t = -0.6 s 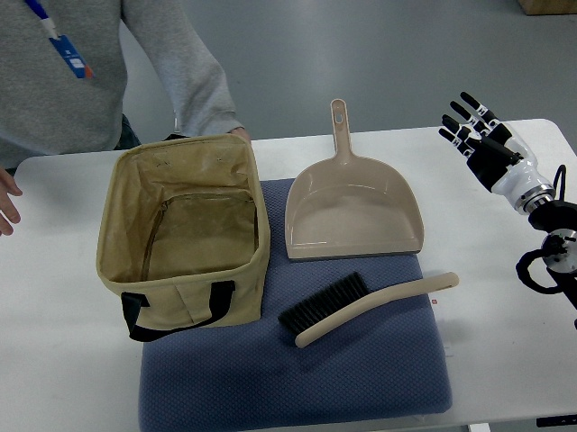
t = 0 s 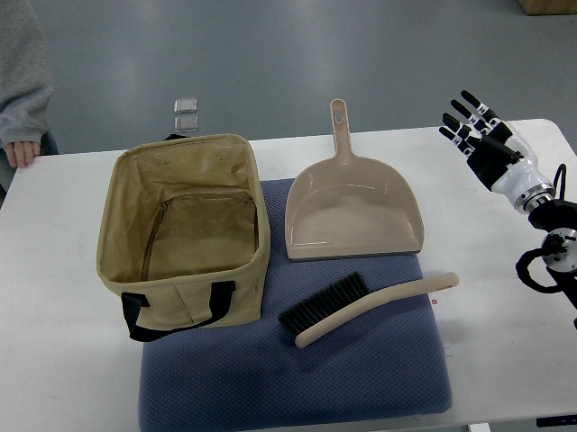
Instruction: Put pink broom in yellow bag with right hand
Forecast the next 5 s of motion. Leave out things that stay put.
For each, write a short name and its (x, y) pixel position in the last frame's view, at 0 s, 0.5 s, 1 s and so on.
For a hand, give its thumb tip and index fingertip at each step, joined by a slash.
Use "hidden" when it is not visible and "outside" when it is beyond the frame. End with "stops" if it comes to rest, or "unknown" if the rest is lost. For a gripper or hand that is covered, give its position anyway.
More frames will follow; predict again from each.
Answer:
white and black robot hand: (441, 130)/(444, 116) (443, 122)/(447, 108) (445, 114)/(449, 100) (440, 114)/(444, 100) (443, 102)/(446, 87) (443, 117)/(437, 104) (431, 203)/(398, 136) (433, 276)/(382, 227) (430, 296)/(385, 257) (416, 305)/(379, 272) (408, 303)/(386, 286)
human hand on the right: (12, 165)/(22, 166) (6, 166)/(14, 169) (1, 168)/(7, 171) outside outside outside outside outside outside outside outside

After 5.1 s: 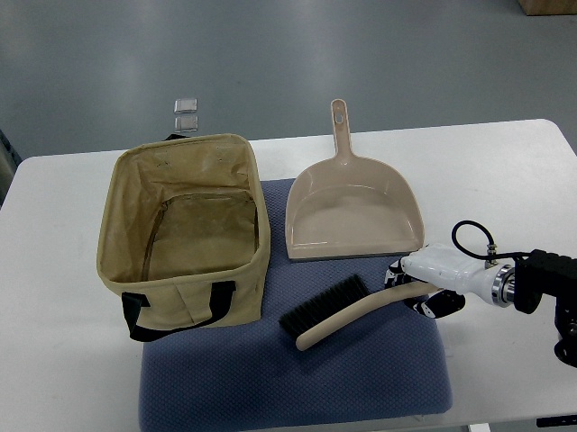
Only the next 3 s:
pink broom with black bristles: (358, 308) (360, 243) (333, 171) (264, 89) (205, 169) (188, 216) (193, 218)
white and black robot hand: (406, 301)/(387, 286) (411, 231)/(395, 217) (389, 151)/(375, 137) (328, 60)/(311, 42) (262, 130)/(242, 117) (287, 142)/(230, 68) (359, 60)/(385, 18)

